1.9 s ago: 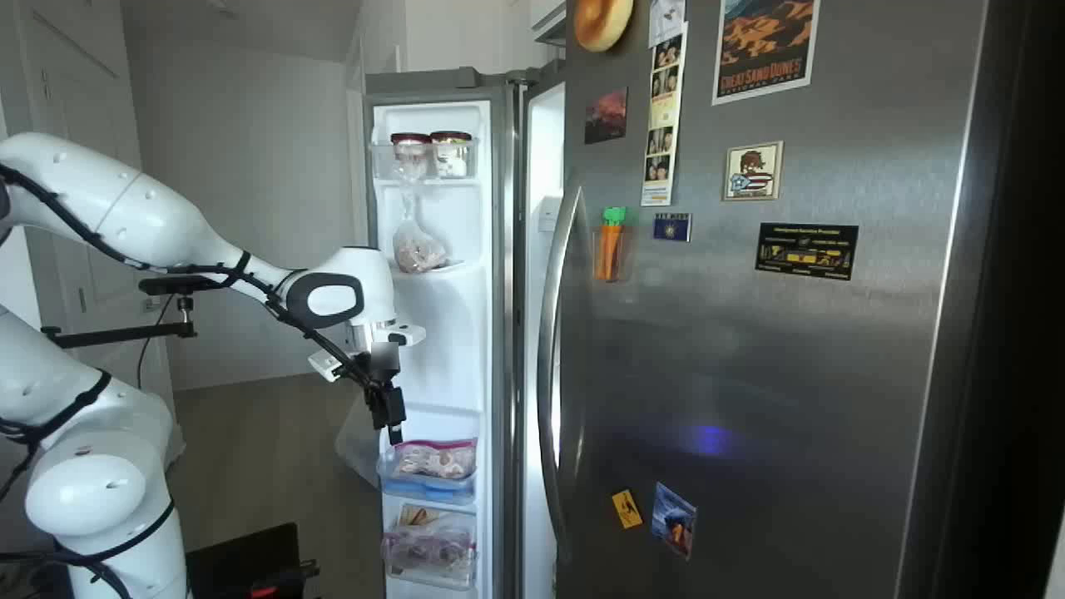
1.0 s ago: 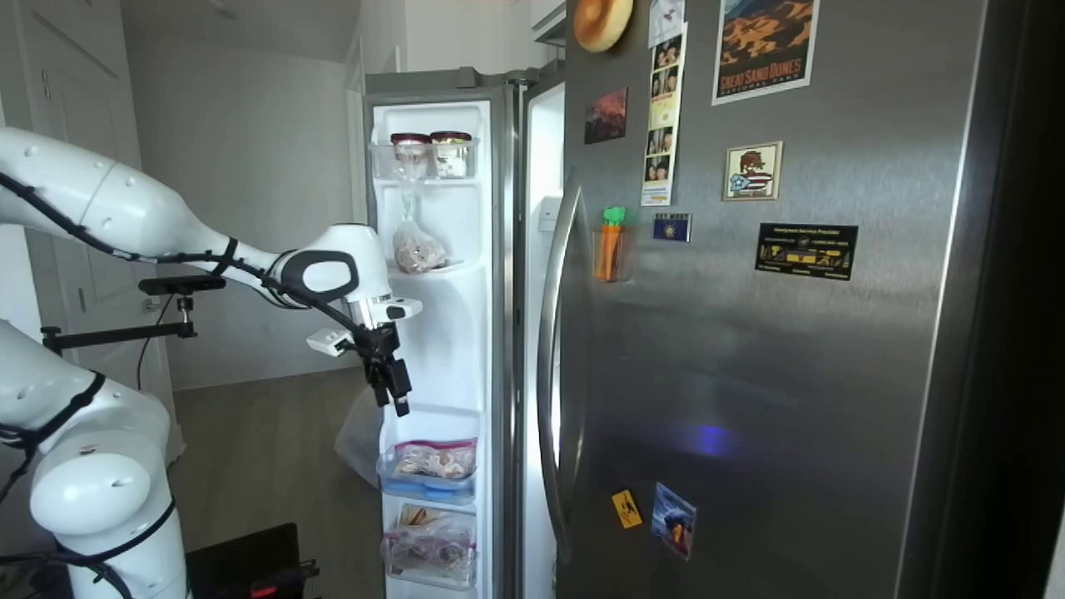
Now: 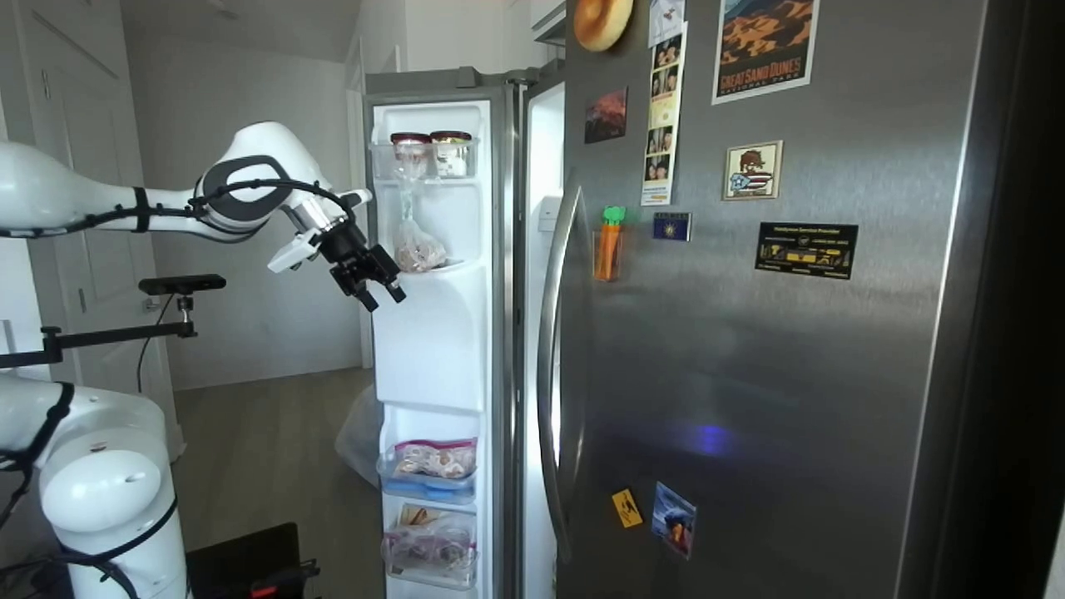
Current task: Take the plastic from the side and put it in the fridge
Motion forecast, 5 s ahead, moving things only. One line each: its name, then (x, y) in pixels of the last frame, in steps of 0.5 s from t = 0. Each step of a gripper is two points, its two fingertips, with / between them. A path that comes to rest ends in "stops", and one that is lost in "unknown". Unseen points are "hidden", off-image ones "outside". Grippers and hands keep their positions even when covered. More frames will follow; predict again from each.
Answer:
clear plastic bag of food: (418, 245) (418, 245) (418, 245) (418, 245) (418, 245) (419, 245) (420, 245) (423, 243) (429, 242) (434, 236) (444, 224)
gripper: (403, 299)/(377, 308) (410, 251)/(383, 266) (419, 221)/(392, 241) (414, 203)/(383, 221) (422, 205)/(389, 221) (440, 221)/(406, 232) (439, 229)/(414, 235) (427, 225)/(422, 226) (429, 222)/(429, 222) (439, 208)/(438, 209) (446, 194)/(446, 194)

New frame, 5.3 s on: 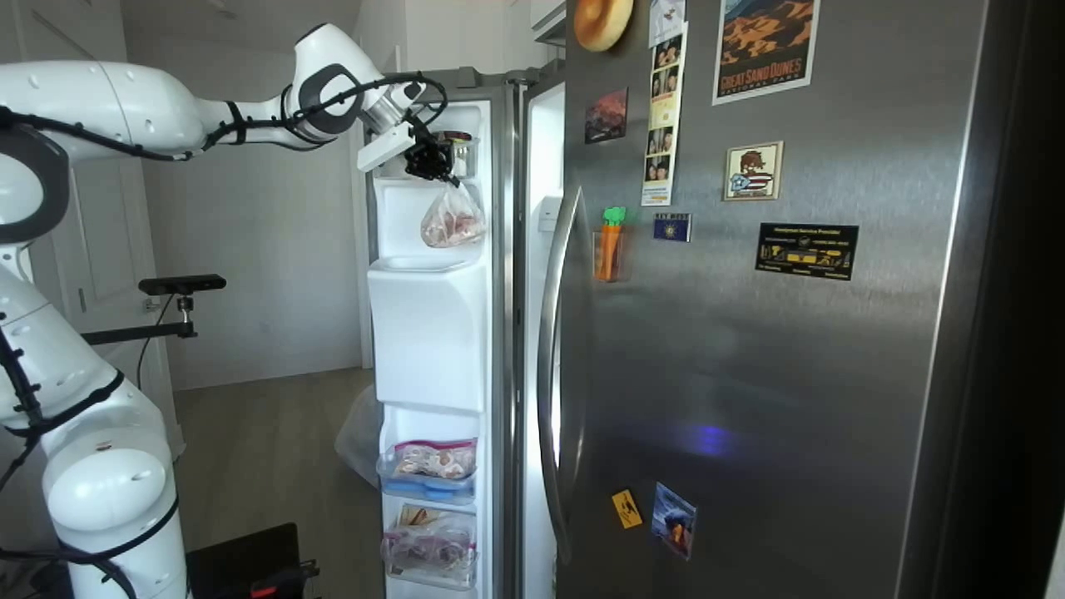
clear plastic bag of food: (453, 216) (492, 207) (533, 203) hidden hidden hidden hidden hidden hidden hidden hidden
gripper: (458, 185)/(458, 185) (494, 169)/(493, 170) (538, 168)/(537, 168) (568, 159)/(568, 159) (592, 149)/(592, 149) (618, 155)/(617, 156) (630, 151)/(630, 151) (640, 151)/(640, 152) (647, 148)/(641, 164) (650, 151)/(636, 175) (654, 165)/(634, 185)

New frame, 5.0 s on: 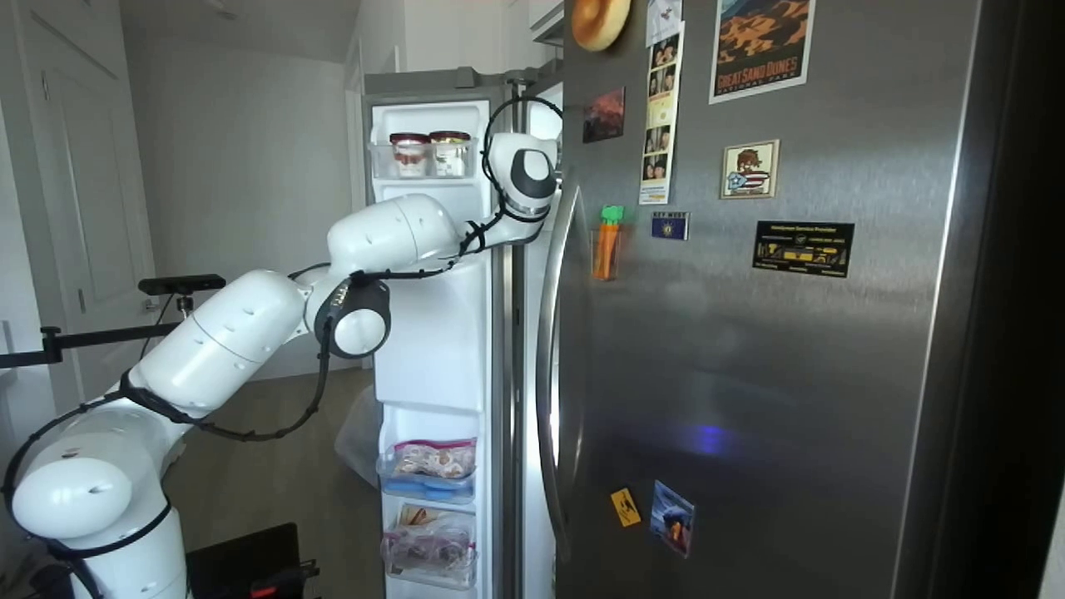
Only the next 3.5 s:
gripper: (654, 165)/(634, 185) (651, 174)/(628, 190) (648, 174)/(625, 191) (613, 140)/(590, 164) (578, 125)/(556, 150) (556, 125)/(534, 153) (522, 131)/(498, 157) (488, 138)/(462, 161)

